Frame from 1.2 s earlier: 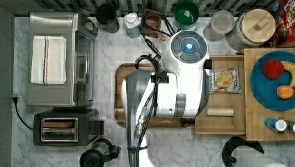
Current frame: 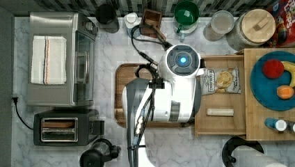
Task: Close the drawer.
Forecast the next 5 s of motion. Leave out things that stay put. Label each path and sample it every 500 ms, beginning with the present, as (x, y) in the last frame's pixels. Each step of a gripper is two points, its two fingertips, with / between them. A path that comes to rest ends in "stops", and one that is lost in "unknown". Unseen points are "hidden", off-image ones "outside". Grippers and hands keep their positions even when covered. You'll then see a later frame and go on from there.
wooden drawer with black handle: (220, 95) (220, 95) (220, 95) (220, 95) (220, 95) (220, 95) (223, 95) (235, 94) (250, 94) (263, 94) (264, 94)
gripper: (174, 81)/(159, 72) (174, 94)/(156, 90) (167, 93)/(162, 93) (160, 86)/(156, 86) (163, 93)/(160, 94) (172, 102)/(168, 102) (181, 99)/(178, 99) (188, 99)/(185, 99) (204, 98)/(201, 98) (224, 94)/(220, 94) (226, 87)/(223, 87)

